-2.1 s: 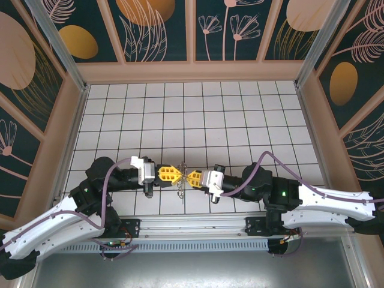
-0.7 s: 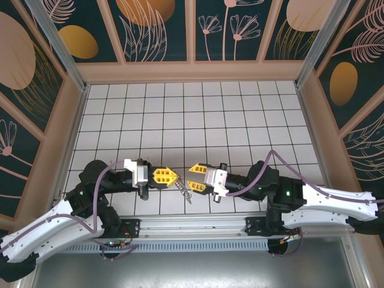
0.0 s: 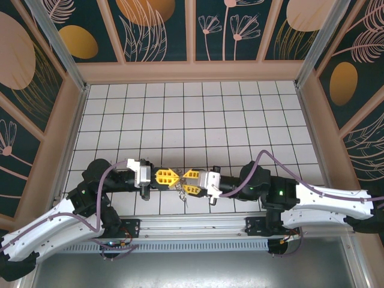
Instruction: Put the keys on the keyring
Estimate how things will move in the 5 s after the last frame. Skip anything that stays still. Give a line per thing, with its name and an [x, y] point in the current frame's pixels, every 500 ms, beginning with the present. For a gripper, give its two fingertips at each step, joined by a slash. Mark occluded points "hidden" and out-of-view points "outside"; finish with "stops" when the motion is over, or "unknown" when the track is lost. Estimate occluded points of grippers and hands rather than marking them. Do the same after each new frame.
metal keyring plate with rings: [181, 186] [180, 185] [179, 186] [178, 188] [179, 179] [179, 161] [182, 152] [181, 141] [176, 147] [179, 139] [183, 146]
robot's left gripper: [179, 177]/[179, 178] [179, 178]/[179, 178] [178, 178]/[178, 179] [178, 178]/[178, 179] [179, 175]/[179, 175] [180, 163]/[183, 176] [175, 153]/[186, 177] [170, 149]/[184, 170] [169, 144]/[184, 158] [166, 144]/[169, 146] [160, 142]/[172, 150]
robot's right gripper: [183, 185]/[184, 177] [182, 179]/[183, 178] [181, 187]/[183, 175] [181, 186]/[182, 178] [189, 173]/[189, 172] [188, 161]/[188, 161] [187, 152]/[187, 152] [187, 140]/[188, 140] [181, 145]/[181, 145] [183, 144]/[184, 144] [190, 149]/[190, 149]

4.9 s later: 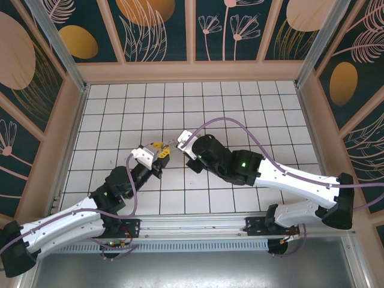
metal keyring plate with rings: [179, 144] [194, 154] [198, 164] [191, 156] [178, 146] [185, 165] [190, 169] [190, 168] [190, 168] [191, 168] [194, 167]
key with red tag: hidden hidden [201, 155] [194, 149] [185, 140] [198, 165] [205, 173] [207, 175] [207, 176] [208, 175] [211, 172]
robot's left gripper: [163, 144]/[169, 147] [150, 146]/[165, 154] [148, 149]/[163, 156] [146, 148]/[162, 156] [141, 149]/[158, 156] [145, 150]/[161, 157] [147, 151]/[163, 159] stops
robot's right gripper: [187, 148]/[187, 148] [200, 149]/[200, 149] [202, 154]/[202, 154] [192, 143]/[192, 143] [182, 139]/[182, 138] [198, 167]/[198, 167] [206, 172]/[211, 171] [202, 169]/[210, 167] [202, 172]/[207, 171] [207, 173]/[208, 173] [213, 171]/[213, 171]

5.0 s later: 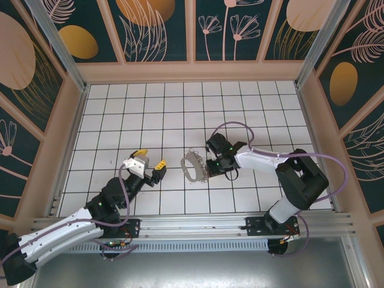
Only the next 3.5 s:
robot's left gripper: [148, 151]/[164, 160] [149, 150]/[169, 161] [139, 145]/[161, 150] [113, 137]/[136, 132] [94, 137]/[116, 130] [101, 131]/[123, 128] stops
robot's right gripper: [213, 171]/[213, 171] [215, 168]/[227, 165] [233, 137]/[255, 139] [261, 142]/[282, 145] [259, 137]/[280, 139] [260, 126]/[280, 128] stops

